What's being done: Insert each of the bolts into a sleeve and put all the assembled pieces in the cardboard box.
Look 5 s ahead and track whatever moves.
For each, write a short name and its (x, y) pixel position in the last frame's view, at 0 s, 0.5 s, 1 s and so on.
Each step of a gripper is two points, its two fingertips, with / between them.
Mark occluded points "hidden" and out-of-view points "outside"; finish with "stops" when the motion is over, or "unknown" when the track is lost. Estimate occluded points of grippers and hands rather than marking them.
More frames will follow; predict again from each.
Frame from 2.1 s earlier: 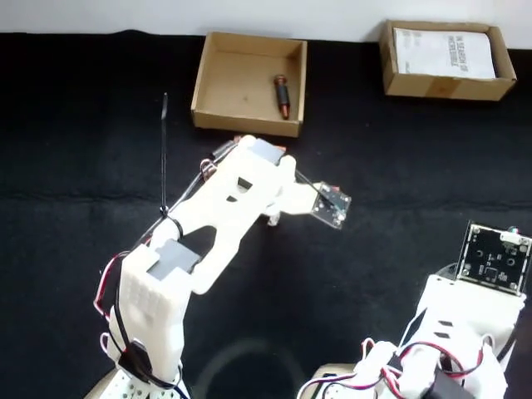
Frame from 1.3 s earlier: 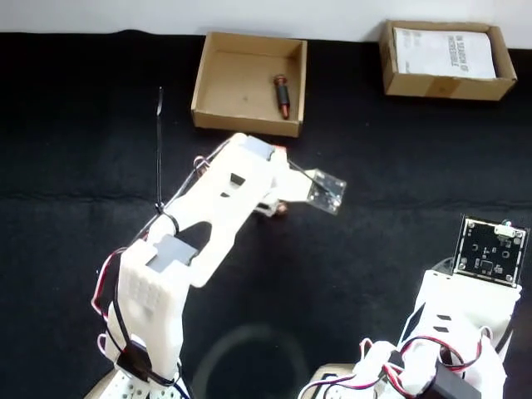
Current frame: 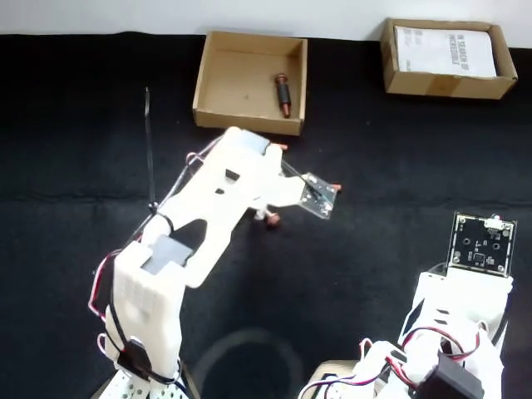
copper bolt: (254, 209) (254, 209) (254, 210) (255, 210) (258, 208) hidden hidden (263, 150) (267, 162) (276, 171) (288, 176)
black sleeve: hidden hidden hidden hidden hidden hidden (393, 229) (332, 206) (311, 211) hidden hidden
left gripper: (265, 204)/(258, 218) (266, 204)/(258, 219) (265, 205)/(259, 219) (266, 205)/(260, 219) (268, 198)/(263, 212) (260, 172)/(259, 186) (239, 163)/(248, 174) (255, 142)/(276, 149) (259, 153)/(280, 160) (268, 161)/(288, 167) (281, 167)/(299, 173)
right gripper: (441, 264)/(462, 262) (432, 278)/(453, 275) (431, 279)/(451, 277) (431, 279)/(452, 276) (434, 274)/(455, 272) (431, 254)/(453, 254) (375, 221)/(401, 228) (317, 199)/(341, 203) (297, 206)/(321, 207) (288, 209)/(312, 209) (288, 210)/(312, 210)

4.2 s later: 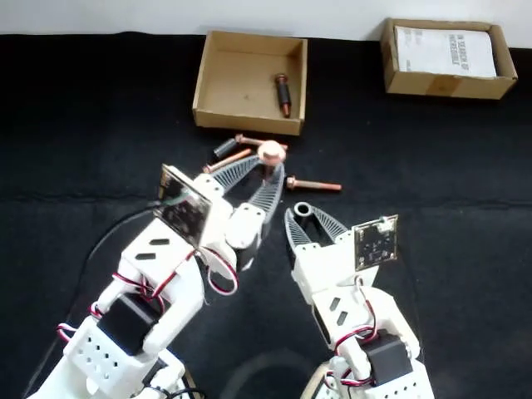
copper bolt: (269, 167) (281, 173) (293, 179) (306, 185) (307, 186) (308, 187) (308, 191) (306, 200) (305, 208) (321, 203) (328, 159)
black sleeve: (303, 213) hidden hidden hidden hidden hidden hidden (303, 215) (303, 215) (320, 210) (327, 166)
left gripper: (260, 158)/(282, 164) (273, 163)/(293, 170) (286, 169)/(303, 176) (298, 175)/(314, 182) (300, 177)/(316, 184) (302, 179)/(318, 186) (302, 182)/(324, 193) (298, 188)/(337, 209) (264, 187)/(319, 217) (197, 183)/(261, 202) (169, 203)/(227, 212)
right gripper: (288, 209)/(313, 208) (288, 210)/(312, 209) (288, 211)/(312, 211) (288, 212)/(312, 213) (288, 213)/(312, 213) (288, 213)/(312, 214) (288, 213)/(312, 213) (289, 210)/(313, 209) (290, 209)/(315, 209) (306, 200)/(332, 202) (312, 156)/(339, 159)

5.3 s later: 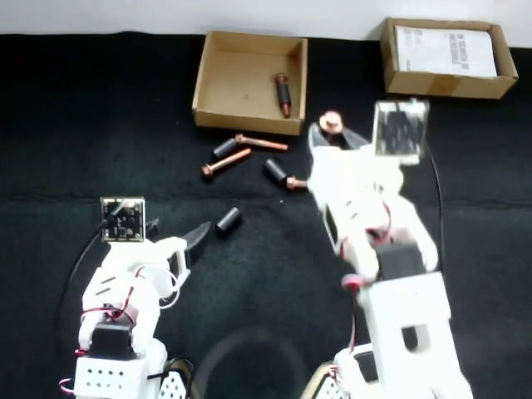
copper bolt: (330, 127) (311, 97) (293, 67) hidden hidden hidden hidden (255, 112) stops
black sleeve: (329, 134) hidden hidden hidden hidden hidden hidden (256, 112) stops
left gripper: (159, 219)/(211, 223) (148, 222)/(178, 225) (137, 225)/(145, 227) (134, 225)/(142, 227) (130, 225)/(139, 228) (129, 227)/(137, 230) (126, 232)/(134, 234) (122, 236)/(131, 238) (119, 237)/(127, 239) (115, 238)/(124, 239) (112, 238)/(120, 240)
right gripper: (313, 125)/(341, 128) (298, 94)/(322, 95) (282, 64)/(303, 62) (274, 92)/(290, 81) (259, 114)/(276, 95) (246, 133)/(264, 108) (232, 169)/(244, 143) (221, 201)/(229, 173) (223, 210)/(229, 183) (225, 219)/(229, 194) (226, 221)/(224, 196)

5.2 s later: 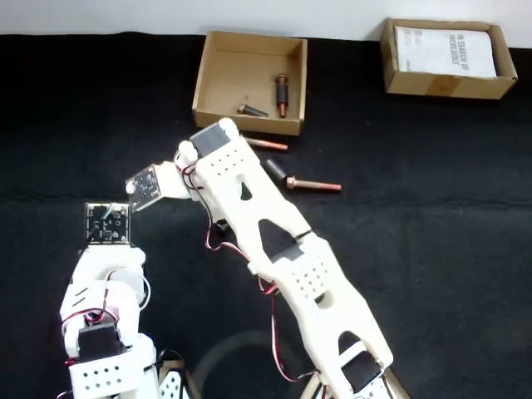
left gripper: (111, 239)/(119, 240) (111, 239)/(120, 240) (112, 239)/(120, 240) (112, 239)/(121, 240) (113, 239)/(121, 240) (118, 239)/(126, 241) (132, 254)/(141, 254) (127, 243)/(137, 242) (148, 216)/(163, 217) (236, 154)/(258, 157) (281, 160)/(305, 164)
right gripper: (227, 220)/(222, 196) (230, 223)/(223, 202) (233, 226)/(223, 208) (236, 220)/(225, 204) (239, 184)/(235, 168) (259, 88)/(275, 73) (449, 49)/(471, 49) outside outside outside outside

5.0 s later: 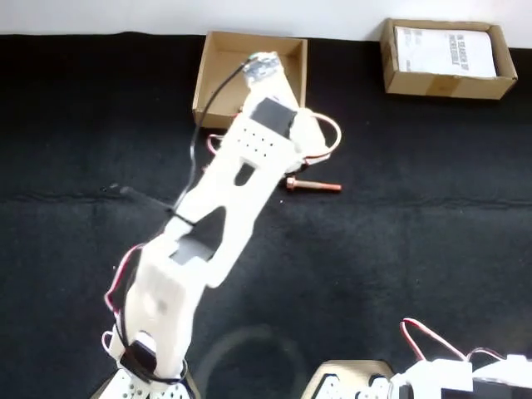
black sleeve: hidden hidden hidden hidden hidden hidden (446, 202) (387, 185) (327, 167) (325, 170) (311, 179)
copper bolt: (313, 185) (313, 185) (313, 185) (311, 188) (310, 190) hidden hidden hidden (138, 108) (141, 201) (209, 163)
left gripper: (281, 160)/(305, 164) (293, 172)/(313, 177) (293, 174)/(310, 181) (293, 180)/(307, 179) (290, 172)/(303, 167) (280, 142)/(296, 141) (271, 112)/(290, 116) (201, 99)/(222, 103) (130, 86)/(153, 91) (136, 177)/(158, 183) (205, 144)/(225, 152)
right gripper: outside outside outside outside outside outside (431, 200)/(456, 201) (371, 182)/(397, 182) (312, 163)/(338, 162) (310, 165)/(336, 165) (297, 176)/(321, 175)

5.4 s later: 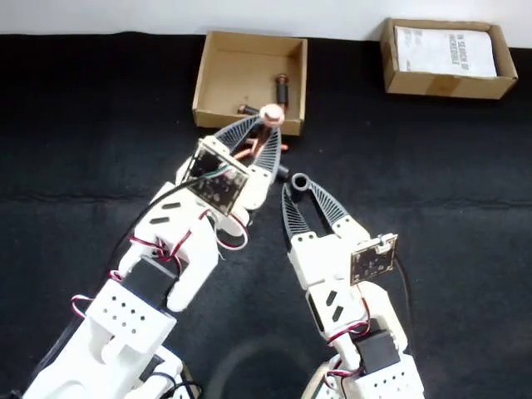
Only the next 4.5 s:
black sleeve: (299, 186) (299, 186) (299, 186) (299, 186) (299, 186) (299, 186) (300, 189) (300, 191) (309, 193) (314, 162)
copper bolt: (263, 133) (283, 137) (303, 150) (292, 150) (304, 147) (300, 169) (300, 187) (300, 190) (310, 191) (315, 160)
left gripper: (260, 117)/(278, 127) (274, 122)/(294, 128) (291, 134)/(311, 138) (283, 135)/(301, 139) (298, 131)/(313, 136) (292, 157)/(311, 166) (289, 180)/(322, 203) (278, 191)/(333, 220) (211, 186)/(249, 197) (161, 200)/(173, 203)
right gripper: (286, 184)/(310, 182) (286, 184)/(310, 182) (286, 184)/(310, 182) (286, 184)/(310, 182) (286, 184)/(310, 182) (285, 186)/(310, 184) (285, 188)/(311, 185) (285, 187)/(312, 185) (295, 187)/(321, 186) (299, 156)/(327, 154)

